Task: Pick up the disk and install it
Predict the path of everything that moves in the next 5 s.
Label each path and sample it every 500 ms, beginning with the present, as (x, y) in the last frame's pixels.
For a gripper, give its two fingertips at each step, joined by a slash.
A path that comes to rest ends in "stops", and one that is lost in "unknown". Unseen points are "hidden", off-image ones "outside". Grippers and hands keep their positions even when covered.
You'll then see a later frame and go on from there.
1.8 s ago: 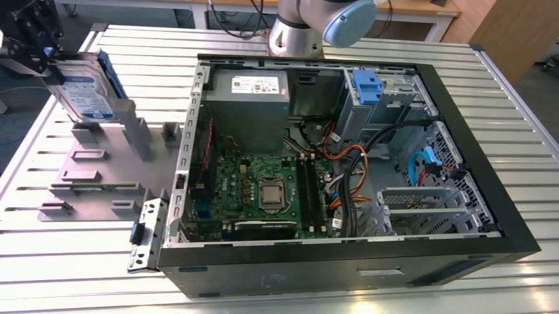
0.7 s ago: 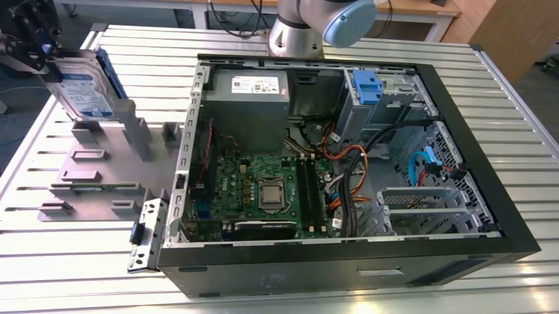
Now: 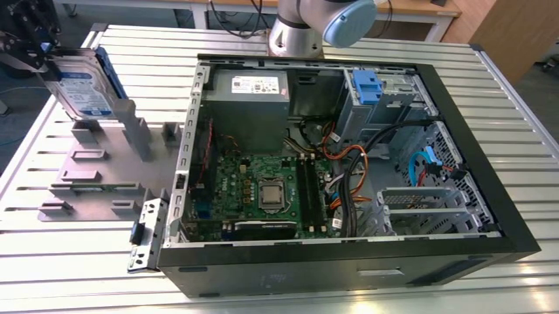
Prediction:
black robot gripper: (52, 79)/(60, 68) (52, 79)/(60, 67) (51, 78)/(59, 67) (50, 76)/(58, 65) (49, 75)/(57, 64) (49, 74)/(56, 63) (47, 72)/(55, 61) (47, 71)/(54, 60) stops

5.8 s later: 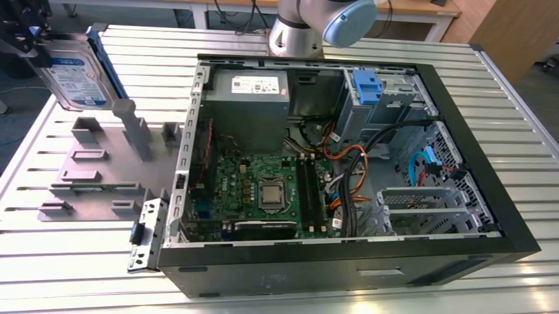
black robot gripper: (43, 66)/(51, 55) (42, 65)/(50, 54) (42, 64)/(50, 53) (41, 63)/(49, 52) (41, 62)/(49, 51) (40, 61)/(47, 50) (38, 60)/(46, 49) (38, 59)/(46, 47) stops

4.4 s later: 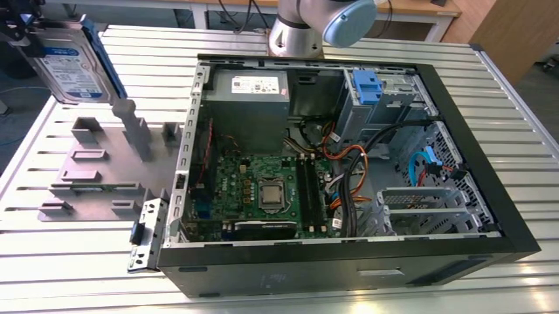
black robot gripper: (37, 57)/(45, 45) (36, 55)/(44, 44) (35, 54)/(42, 43) (34, 53)/(42, 42) (33, 52)/(41, 41) (32, 51)/(40, 40) (31, 50)/(40, 38) (31, 49)/(39, 37) stops

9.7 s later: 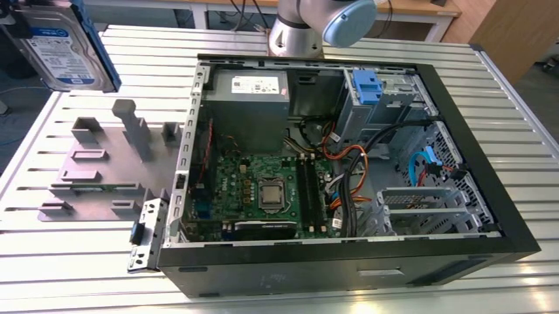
black robot gripper: (23, 37)/(31, 26) (22, 37)/(31, 26) (21, 36)/(30, 25) (21, 36)/(30, 24) (20, 34)/(29, 23) (20, 33)/(28, 22) (19, 32)/(28, 21) (18, 31)/(27, 20) stops

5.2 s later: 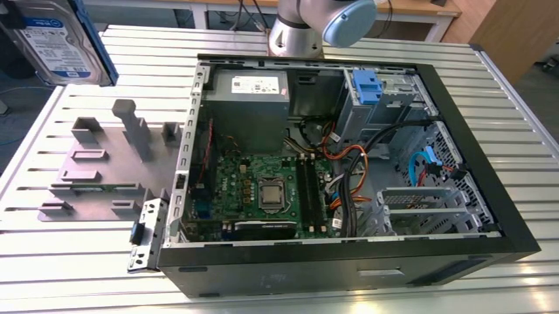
hard disk in blue caddy: (63, 39) (63, 38) (61, 35) (59, 31) (58, 30) (58, 30) (49, 13) (47, 9) (46, 8) stops
black robot gripper: (16, 28)/(24, 17) (15, 28)/(24, 16) (13, 23)/(21, 12) (9, 17)/(17, 6) (8, 17)/(17, 6) (8, 17)/(17, 5) outside outside outside outside outside

